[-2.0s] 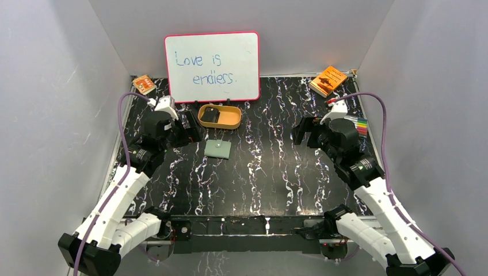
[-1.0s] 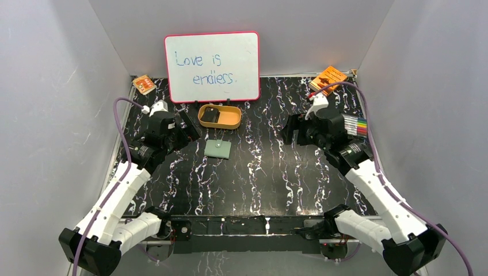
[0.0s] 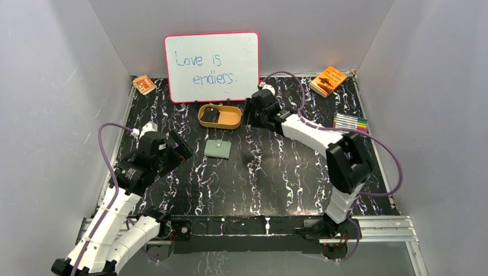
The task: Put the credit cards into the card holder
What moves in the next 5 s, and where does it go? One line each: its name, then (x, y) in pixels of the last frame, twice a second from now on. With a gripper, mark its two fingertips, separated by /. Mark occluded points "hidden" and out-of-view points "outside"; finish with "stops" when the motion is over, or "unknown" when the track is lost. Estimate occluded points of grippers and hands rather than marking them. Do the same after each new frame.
green card holder: (217, 149) (217, 149) (217, 149) (217, 149) (217, 149) (217, 149) (223, 155) (232, 166) (241, 176) (246, 181) (248, 181)
orange oval tray: (220, 117) (220, 117) (220, 117) (223, 118) (229, 120) stops
black credit cards: (210, 115) (210, 115) (210, 115) (214, 116) (220, 117) hidden hidden hidden (222, 118) stops
robot's left gripper: (174, 163)/(193, 150) (174, 166)/(193, 153) (173, 167)/(193, 154) (175, 169)/(194, 156) (179, 170)/(197, 158) (179, 170)/(198, 157) (173, 175)/(192, 162) (172, 176)/(191, 162) (193, 181)/(209, 170) (218, 186)/(230, 179) (230, 186)/(238, 182)
robot's right gripper: (242, 120)/(255, 122) (237, 115)/(248, 117) (238, 119)/(247, 121) (241, 121)/(247, 122) (249, 125)/(260, 127) (228, 130)/(237, 129) (211, 140)/(221, 137) (217, 148)/(228, 144) (242, 173)/(252, 170) (251, 177)/(261, 176) (258, 181)/(267, 181)

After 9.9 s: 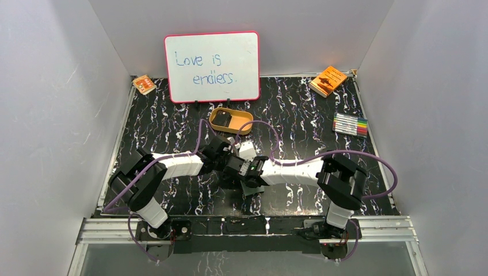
green card holder: (252, 181) (252, 182) (250, 183) (243, 184) stops
robot's left gripper: (244, 179)/(244, 179) (244, 179)/(244, 179) (243, 179)/(245, 178) (240, 179)/(250, 176) (235, 180)/(248, 176) (235, 179)/(247, 176) (235, 179)/(247, 176) (229, 178)/(247, 173) (222, 171)/(241, 164) (224, 169)/(240, 164) (229, 175)/(244, 171)
robot's right gripper: (254, 178)/(258, 176) (262, 177)/(262, 177) (270, 179)/(270, 179) (268, 179)/(275, 179) (253, 181)/(270, 179) (250, 182)/(263, 180) (255, 177)/(261, 177) (255, 174)/(255, 174) stops

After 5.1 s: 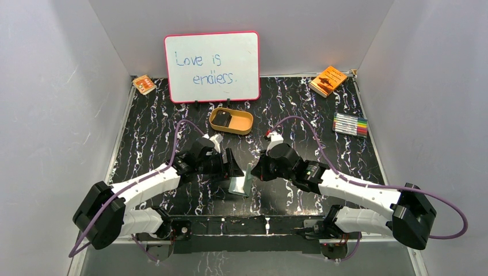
green card holder: (241, 182) (248, 182) (252, 183) (255, 183) (256, 183) (256, 183) (258, 183) (261, 183) (263, 182) (260, 182) (251, 179)
robot's left gripper: (230, 178)/(243, 174) (226, 180)/(239, 177) (226, 182)/(238, 179) (233, 183)/(239, 181) (236, 179)/(243, 178) (231, 180)/(240, 178) (238, 182)/(245, 180) (246, 180)/(248, 180) (250, 181)/(251, 181) (241, 178)/(242, 178) (234, 178)/(234, 178)
robot's right gripper: (253, 171)/(253, 171) (273, 179)/(273, 179) (280, 185)/(280, 185) (279, 185)/(279, 185) (283, 187)/(283, 187) (282, 187)/(282, 187) (281, 186)/(281, 186) (280, 185)/(280, 185) (279, 186)/(279, 186) (275, 187)/(286, 187) (253, 175)/(263, 174)

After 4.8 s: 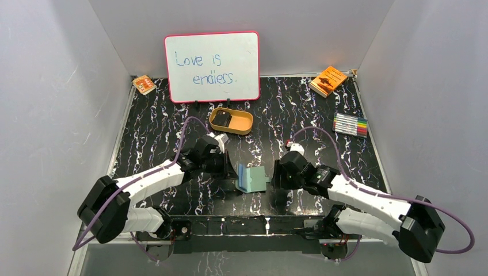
robot's right gripper: (271, 182)/(283, 182) (242, 177)/(255, 176) (233, 178)/(247, 177) (235, 180)/(249, 180) (241, 181)/(254, 181) (237, 180)/(252, 180) (237, 178)/(253, 177) (236, 181)/(253, 180) (235, 179)/(251, 179) (238, 180)/(250, 180) (244, 182)/(248, 182)

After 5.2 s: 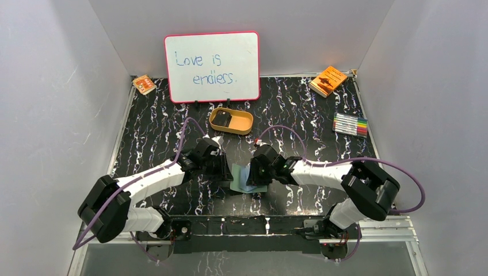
green card holder: (249, 179) (252, 179) (253, 179) (254, 179) (250, 178) (243, 179) stops
robot's left gripper: (229, 179)/(232, 178) (226, 168)/(239, 166) (243, 163)/(251, 161) (252, 163)/(253, 163) (241, 178)/(241, 178) (236, 183)/(237, 183) (229, 182)/(229, 182) (227, 172)/(228, 171) (233, 178)/(234, 178) stops

